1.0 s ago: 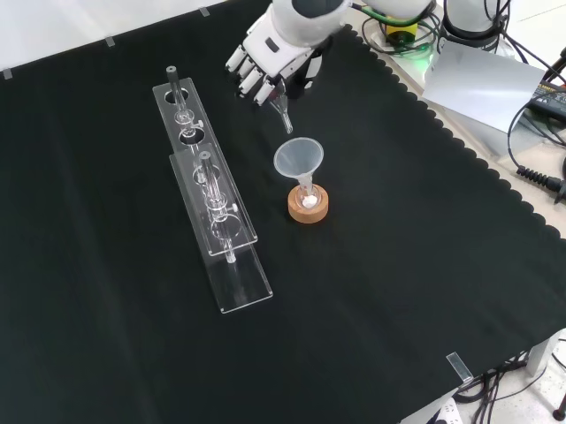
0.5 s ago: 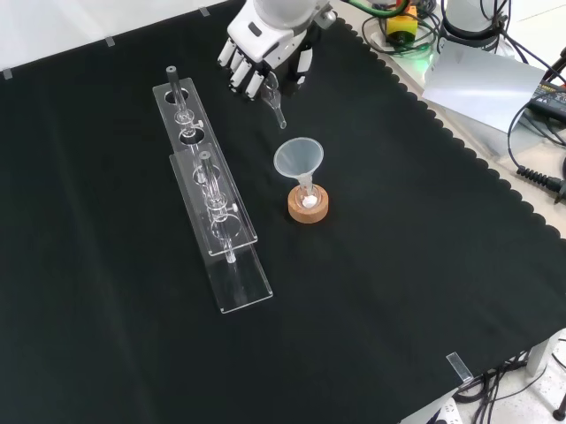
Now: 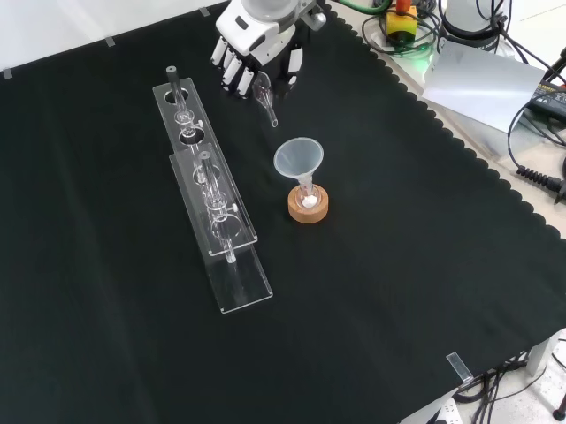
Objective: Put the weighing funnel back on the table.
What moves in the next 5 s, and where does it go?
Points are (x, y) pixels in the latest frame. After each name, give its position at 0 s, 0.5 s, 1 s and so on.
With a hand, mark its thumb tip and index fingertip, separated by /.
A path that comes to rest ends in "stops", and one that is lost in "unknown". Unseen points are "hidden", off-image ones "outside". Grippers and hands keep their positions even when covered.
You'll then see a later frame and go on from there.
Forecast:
clear glass weighing funnel: (264, 95) (261, 104) (263, 116) (267, 124) (271, 135) (273, 145) (267, 150) (263, 152) (262, 153) (262, 154) (262, 158)
white five-fingered robot hand: (279, 93)/(249, 95) (276, 102)/(245, 104) (277, 114)/(247, 116) (281, 121)/(252, 125) (284, 133)/(256, 136) (285, 142)/(259, 146) (280, 146)/(254, 150) (276, 148)/(250, 151) (275, 148)/(249, 152) (275, 150)/(249, 153) (276, 153)/(249, 158)

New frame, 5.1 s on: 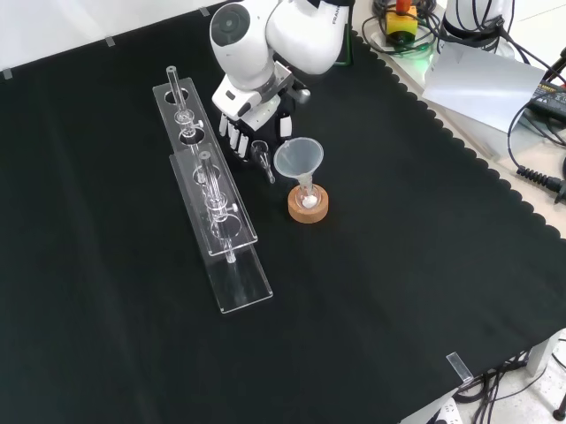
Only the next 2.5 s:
white five-fingered robot hand: (276, 154)/(249, 159) (275, 155)/(249, 160) (274, 156)/(245, 163) (277, 151)/(240, 160) (277, 142)/(235, 149) (278, 136)/(234, 140)

